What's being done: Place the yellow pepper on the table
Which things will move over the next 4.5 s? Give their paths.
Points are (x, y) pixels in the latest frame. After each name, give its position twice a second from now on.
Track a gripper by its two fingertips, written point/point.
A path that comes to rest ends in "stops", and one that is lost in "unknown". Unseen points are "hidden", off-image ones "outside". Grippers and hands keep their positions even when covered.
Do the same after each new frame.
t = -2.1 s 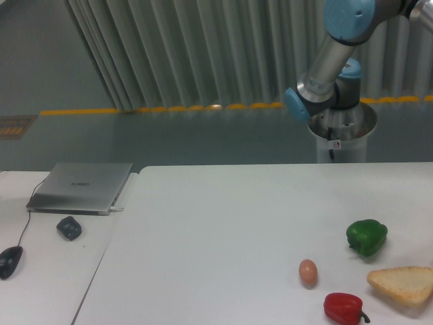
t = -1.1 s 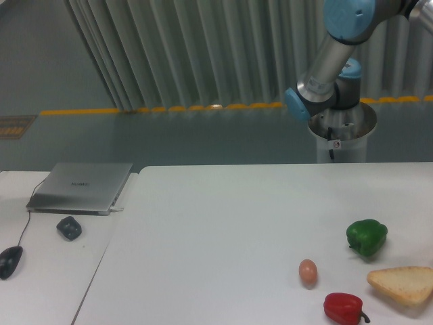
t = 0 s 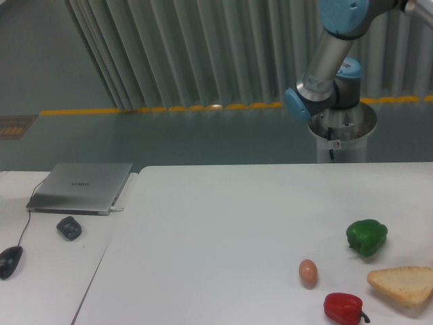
yellow bell pepper: hidden hidden hidden (391, 228) (342, 226) (318, 223) (319, 228) (328, 236) stops
gripper: outside outside outside (400, 232)/(379, 216) (351, 231)/(332, 215) (326, 226)/(310, 210) (323, 230)/(306, 214) (328, 233)/(305, 210) (331, 234)/(307, 210) (350, 239)/(330, 215)

